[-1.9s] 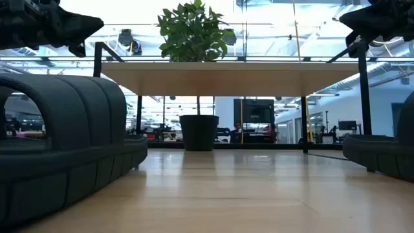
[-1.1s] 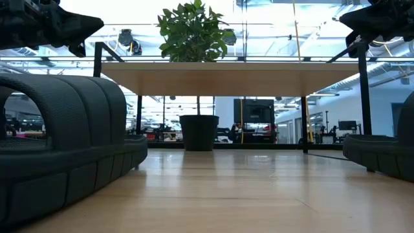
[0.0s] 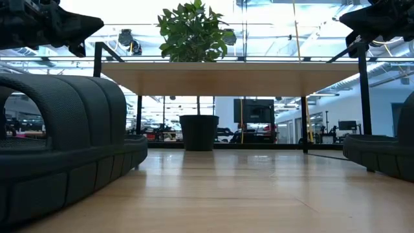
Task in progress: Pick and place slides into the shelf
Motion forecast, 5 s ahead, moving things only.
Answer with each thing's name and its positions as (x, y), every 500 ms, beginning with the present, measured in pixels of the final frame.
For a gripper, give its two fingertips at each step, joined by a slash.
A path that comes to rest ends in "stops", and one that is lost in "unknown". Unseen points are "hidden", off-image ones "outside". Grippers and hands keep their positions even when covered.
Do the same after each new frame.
robot's right gripper: (340, 22)/(340, 22) (340, 22)/(340, 22) (340, 22)/(340, 22) (340, 22)/(340, 22) (337, 11)/(337, 11) outside/(330, 2) outside outside outside/(398, 9) outside outside

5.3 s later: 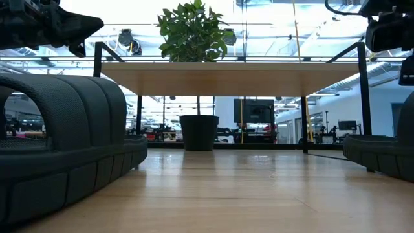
robot's right gripper: outside (380, 8)/(360, 36) outside outside outside outside outside outside outside outside outside

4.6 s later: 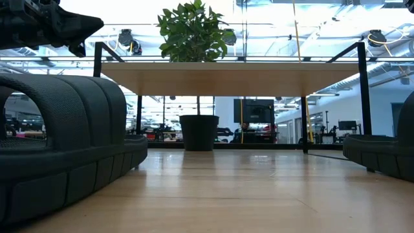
black slide sandal: (393, 146) (393, 146) (393, 146) (393, 146) (393, 145) (391, 132) (387, 101) (383, 70) (369, 118) (353, 140) (342, 142)
robot's right gripper: outside outside outside outside outside outside outside outside (407, 80)/(406, 81) (359, 94)/(358, 95) (336, 103)/(331, 106)

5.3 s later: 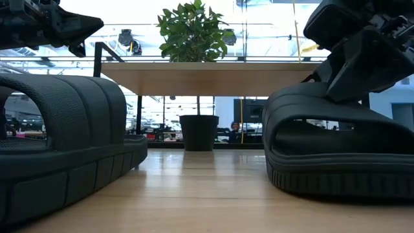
black slide sandal: (342, 142) (340, 140) (338, 141) (338, 143) (338, 143) (335, 143) (321, 142) (312, 142) stops
robot's right gripper: (333, 98)/(328, 102) (338, 81)/(308, 98) outside/(338, 26) outside outside (388, 106)/(388, 106) (325, 130)/(325, 130) (311, 130)/(311, 130) (347, 33)/(347, 33) outside outside

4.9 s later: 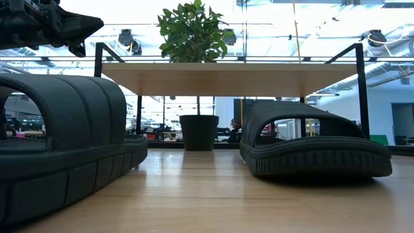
robot's left gripper: (102, 23)/(101, 21) (102, 23)/(101, 21) (102, 23)/(101, 21) (102, 23)/(101, 21) (100, 10)/(98, 7) (99, 2)/outside outside outside (225, 38)/(225, 39) (264, 60)/(270, 66) (276, 54)/(292, 58)

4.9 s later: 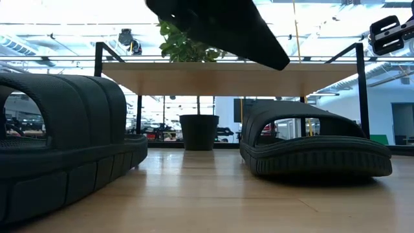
black slide sandal: (312, 142) (312, 142) (312, 142) (305, 142) (296, 141) (310, 126) (313, 130) (318, 142) stops
robot's left gripper: (275, 58)/(289, 63) (291, 65)/(317, 79) (294, 93)/(318, 116) (285, 105)/(303, 137) (296, 116)/(297, 118) (308, 101)/(308, 101) (311, 106)/(312, 107) (318, 100)/(330, 111) outside/(309, 14) outside (152, 1)/(159, 12)
robot's right gripper: outside outside outside outside outside outside outside outside outside (375, 10)/(362, 19) (346, 38)/(346, 38)

